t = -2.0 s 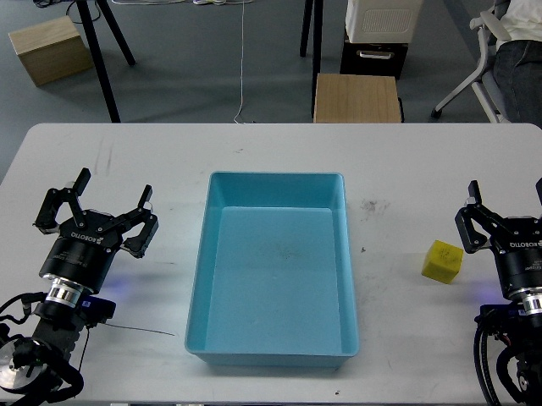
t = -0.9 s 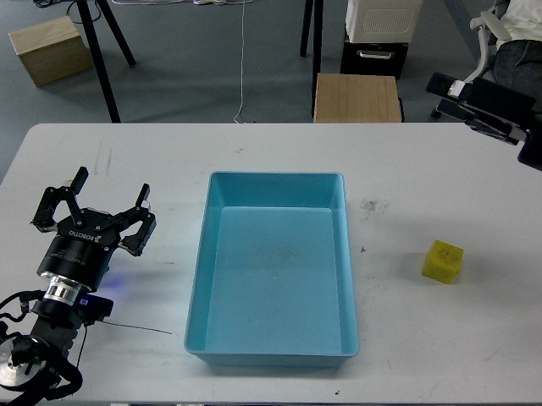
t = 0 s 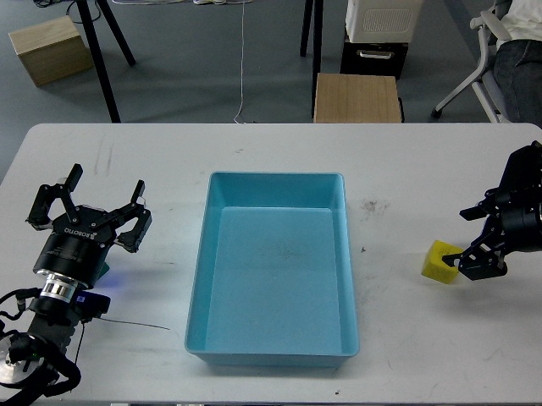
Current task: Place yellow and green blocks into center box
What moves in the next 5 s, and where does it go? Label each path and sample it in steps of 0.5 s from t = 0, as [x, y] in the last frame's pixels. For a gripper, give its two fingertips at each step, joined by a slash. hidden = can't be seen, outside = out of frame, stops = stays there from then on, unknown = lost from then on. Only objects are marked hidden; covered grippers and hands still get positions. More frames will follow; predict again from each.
yellow block: [442, 261] [442, 261] [442, 261] [441, 259] [403, 168] [312, 221] [282, 261] [267, 281] stops
left gripper: [79, 165]/[141, 181] [78, 167]/[141, 183] [76, 169]/[139, 185] [76, 169]/[139, 185] [75, 169]/[138, 185] [69, 166]/[133, 181] [68, 166]/[132, 182] [56, 142]/[122, 170] [37, 101]/[50, 128] [36, 124]/[33, 146] [47, 171]/[81, 207]
right gripper: [461, 213]/[443, 260] [452, 228]/[436, 271] [440, 238]/[427, 275] [443, 239]/[428, 268] [405, 147]/[389, 181] [306, 199]/[303, 237] [274, 241]/[272, 277] [265, 199]/[254, 244] [235, 65]/[230, 82] [309, 5]/[310, 0] [424, 47]/[443, 32]

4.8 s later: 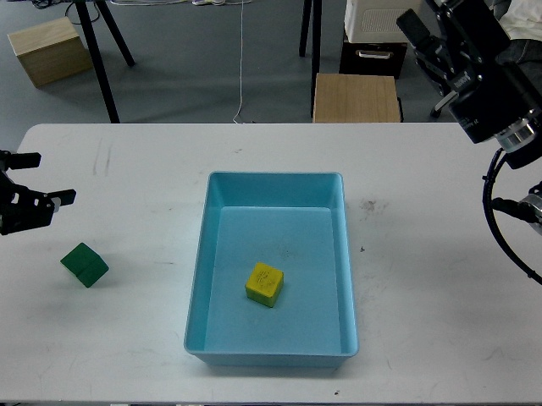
green block: [86, 265] [86, 265] [86, 265] [86, 265] [86, 265] [120, 211] [155, 156] [236, 207] [284, 260] [275, 266] [269, 269]
left gripper: [39, 159]/[75, 195] [63, 197]/[96, 232] [77, 228]/[108, 262] [66, 235]/[98, 266] [69, 247]/[96, 273] [104, 194]/[130, 222] [140, 140]/[165, 170] [228, 189]/[243, 223] [279, 239]/[288, 276] [269, 237]/[278, 282] [271, 221]/[286, 271]
right gripper: [401, 15]/[421, 0] [475, 116]/[491, 105] [530, 193]/[540, 184] [531, 196]/[540, 188] [532, 199]/[540, 190] outside outside outside outside outside outside

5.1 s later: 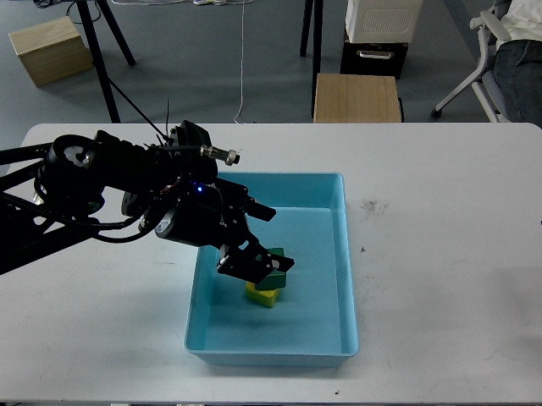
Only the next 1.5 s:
left gripper: [274, 213]/[293, 264] [210, 108]/[214, 86] [33, 102]/[105, 124] [59, 170]/[124, 178]
right gripper: outside [500, 117]/[540, 107] [489, 145]/[540, 139] [497, 180]/[540, 179]

